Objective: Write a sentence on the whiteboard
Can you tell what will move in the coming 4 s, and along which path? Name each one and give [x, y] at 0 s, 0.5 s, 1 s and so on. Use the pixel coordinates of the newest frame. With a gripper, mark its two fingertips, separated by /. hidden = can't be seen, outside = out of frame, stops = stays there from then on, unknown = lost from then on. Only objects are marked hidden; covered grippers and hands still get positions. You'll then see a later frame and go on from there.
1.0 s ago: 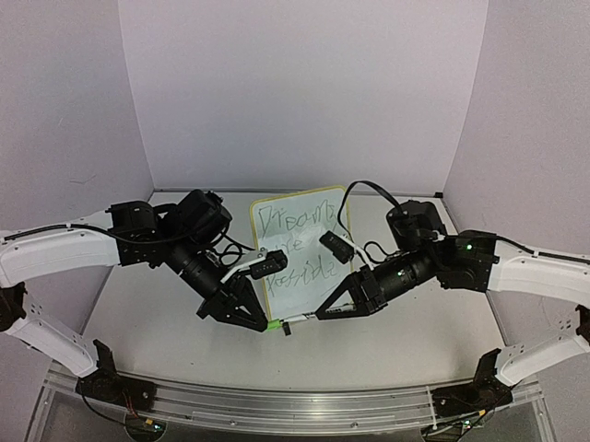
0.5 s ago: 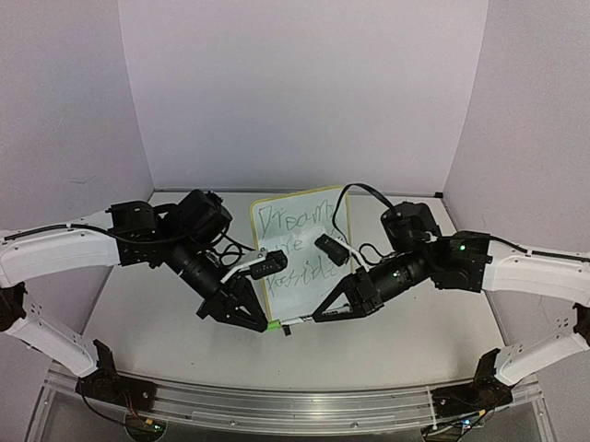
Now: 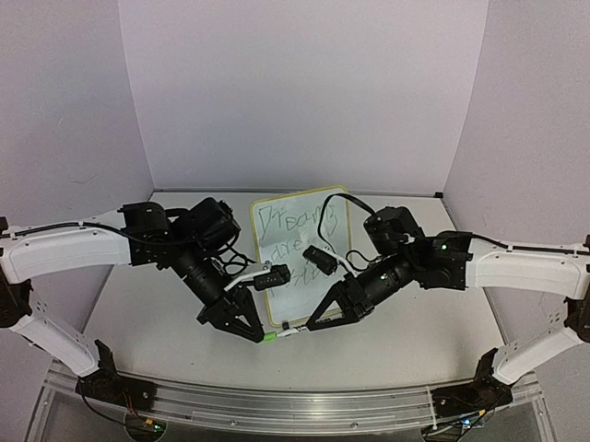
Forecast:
white marker pen: [309, 326] [308, 325] [307, 326] [305, 328] [311, 329] [365, 312] [398, 288] [385, 267] [376, 272]
green marker cap: [267, 337] [274, 334] [275, 334] [274, 336] [280, 337] [343, 316] [384, 287] [377, 260] [370, 257]
left gripper: [259, 342]/[264, 335] [266, 339]/[271, 331] [268, 339]/[272, 331] [270, 338]/[275, 331] [269, 329]/[274, 323] [229, 277]/[232, 271] [196, 247]/[198, 242] [180, 234]/[181, 228] [166, 226]/[166, 219]
right gripper: [310, 330]/[306, 324] [306, 329]/[302, 323] [302, 330]/[299, 324] [300, 332]/[296, 326] [306, 334]/[302, 328] [358, 317]/[355, 311] [390, 293]/[388, 286] [384, 268]/[383, 256] [389, 262]/[391, 242]

